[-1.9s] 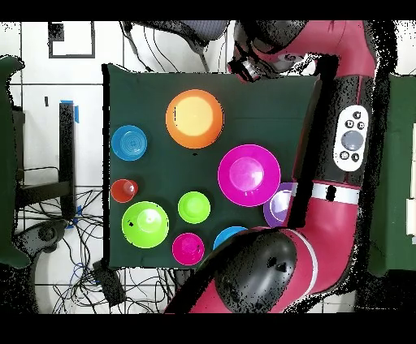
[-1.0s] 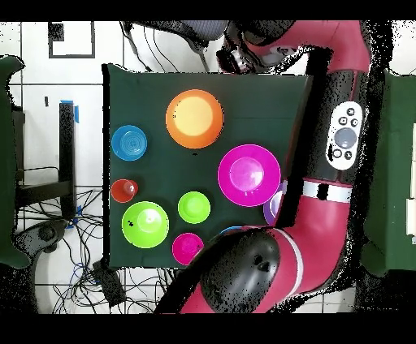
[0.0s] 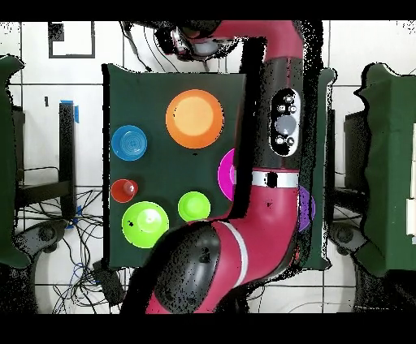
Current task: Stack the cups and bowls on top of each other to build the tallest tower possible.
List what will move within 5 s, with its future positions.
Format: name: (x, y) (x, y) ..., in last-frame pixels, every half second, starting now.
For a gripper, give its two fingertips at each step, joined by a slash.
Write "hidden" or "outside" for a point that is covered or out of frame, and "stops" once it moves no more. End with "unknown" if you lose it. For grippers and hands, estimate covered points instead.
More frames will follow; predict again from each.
gripper: (184, 48)/(199, 43) (163, 47)/(178, 43) (153, 49)/(168, 45) (154, 52)/(169, 49) (160, 60)/(174, 57) (154, 69)/(169, 66) (138, 74)/(153, 71) (145, 82)/(159, 79) (155, 93)/(169, 90) (159, 99)/(173, 97) (159, 96)/(172, 93)

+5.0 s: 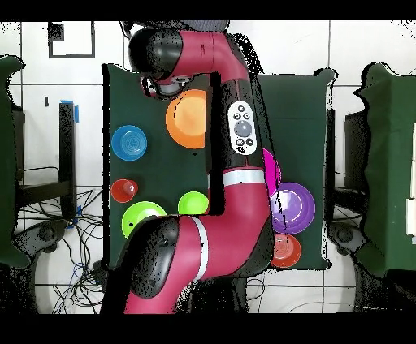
gripper: (159, 96)/(172, 93) (159, 96)/(172, 93) (159, 97)/(172, 94) (159, 96)/(171, 94) (158, 96)/(171, 94) (158, 96)/(171, 93) (157, 90)/(171, 87) (172, 82)/(186, 80) (200, 74)/(214, 73) (216, 71)/(230, 72) (222, 71)/(235, 72)

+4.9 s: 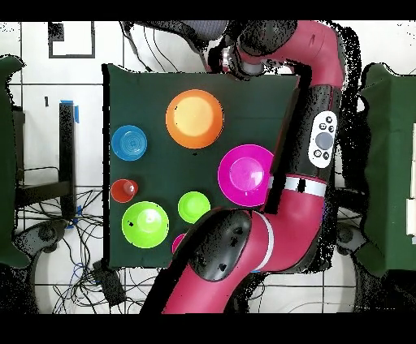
gripper: (222, 71)/(235, 72) (223, 73)/(237, 75) (229, 70)/(243, 71) (237, 66)/(252, 66) (254, 75)/(269, 75) (277, 87)/(292, 86) (282, 90)/(297, 87) (273, 94)/(288, 91) (271, 95)/(286, 92) (261, 87)/(276, 83) (248, 82)/(262, 78)

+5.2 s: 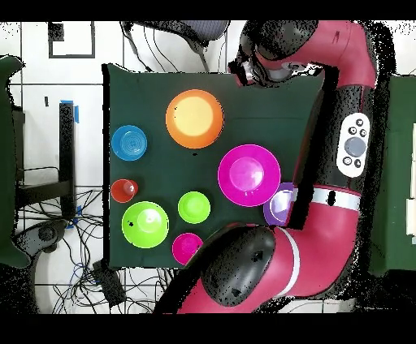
gripper: (245, 84)/(259, 80) (238, 83)/(251, 79) (213, 78)/(226, 73) (187, 69)/(200, 64) (169, 64)/(183, 59) (148, 73)/(163, 69) (139, 91)/(154, 87) (142, 96)/(157, 92) (148, 87)/(163, 83) (153, 82)/(168, 78) (160, 87)/(174, 84)

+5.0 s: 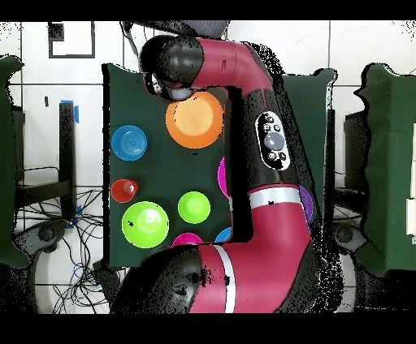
gripper: (160, 87)/(174, 84) (162, 88)/(176, 84) (160, 92)/(174, 88) (163, 120)/(177, 115) (168, 142)/(181, 136) (151, 152)/(164, 147) (131, 159)/(145, 156) (135, 166)/(148, 163) (148, 177)/(160, 173) (153, 183)/(164, 180) (150, 184)/(161, 181)

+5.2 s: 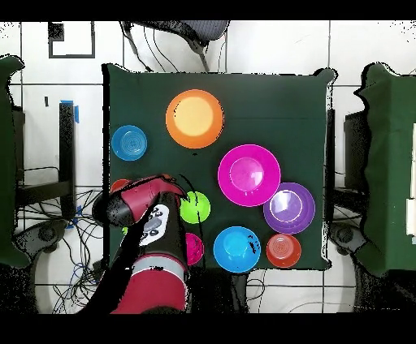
gripper: (149, 183)/(161, 180) (147, 177)/(158, 174) (144, 173)/(156, 170) (139, 171)/(151, 168) (133, 171)/(146, 168) (131, 171)/(144, 168) (131, 173)/(143, 171) (132, 179)/(144, 177) (133, 182)/(145, 179) (129, 181)/(141, 179) (125, 179)/(137, 176)

